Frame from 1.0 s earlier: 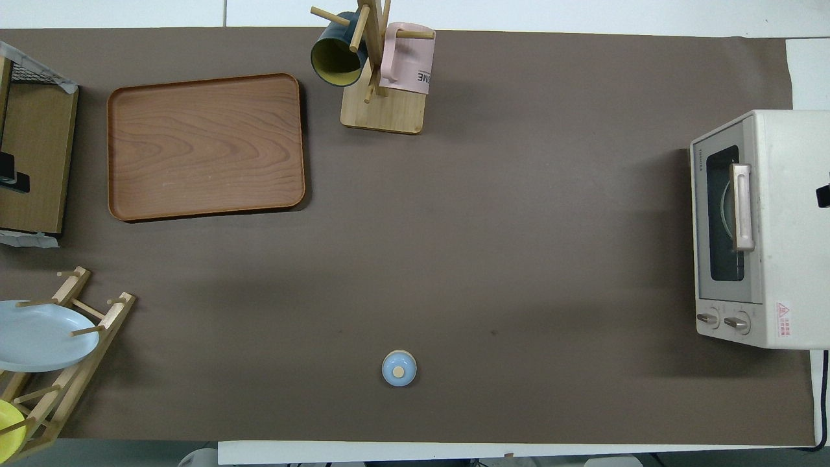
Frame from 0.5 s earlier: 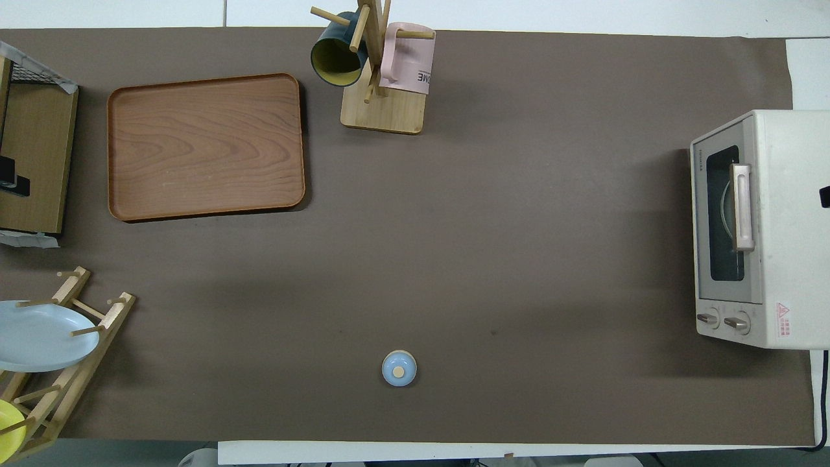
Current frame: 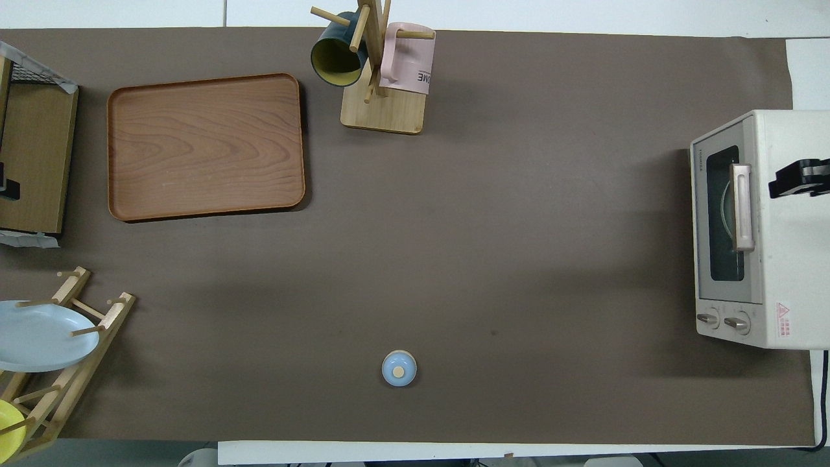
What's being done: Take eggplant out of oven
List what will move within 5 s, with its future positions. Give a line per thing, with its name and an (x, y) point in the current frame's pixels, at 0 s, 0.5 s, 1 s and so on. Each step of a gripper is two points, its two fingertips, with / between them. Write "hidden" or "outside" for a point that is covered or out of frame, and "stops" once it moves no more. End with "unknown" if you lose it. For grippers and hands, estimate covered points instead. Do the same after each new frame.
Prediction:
toaster oven door: (726, 211) (726, 211) (718, 211) (672, 216) (655, 221) stops
pale green plate: (747, 211) (747, 211) hidden hidden (747, 211) (747, 211) hidden hidden (581, 211) (458, 227) (405, 230)
dark purple eggplant: hidden hidden hidden hidden hidden hidden hidden hidden hidden (441, 227) (417, 228)
robot's left gripper: (9, 192)/outside (10, 192)/outside (10, 192)/outside (10, 192)/outside (10, 192)/outside (10, 192)/outside (10, 192)/outside (10, 192)/outside (7, 192)/outside outside (3, 198)/outside
robot's right gripper: (816, 188)/(775, 190) (746, 210)/(746, 210) (742, 211)/(741, 211) (630, 204)/(629, 204) (605, 202)/(600, 203) (660, 197)/(627, 197) (693, 209)/(662, 210) (672, 209)/(670, 209) (578, 204)/(577, 205) (403, 216)/(402, 215) (356, 220)/(355, 219)

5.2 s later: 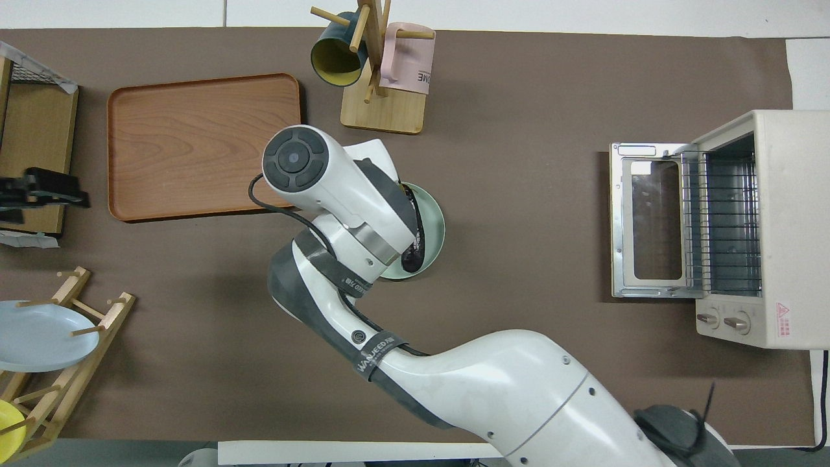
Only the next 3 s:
toaster oven door: (655, 221) (655, 221) (655, 221) (657, 219) (719, 212) (726, 211) (726, 211)
dark purple eggplant: (405, 228) (405, 228) (405, 228) (405, 228) (265, 151) (211, 133) (212, 135)
robot's left gripper: (83, 200)/(20, 216) (305, 195)/(254, 208) (414, 212)/(369, 221) (409, 229)/(393, 232) (274, 146)/(257, 150) (218, 129)/(200, 133) (185, 120)/(134, 133)
robot's right gripper: (364, 207)/(351, 202) (530, 156)/(503, 152) (593, 202)/(591, 202) (610, 204)/(608, 205) (706, 182)/(692, 186) (766, 167)/(700, 173) outside/(795, 201)

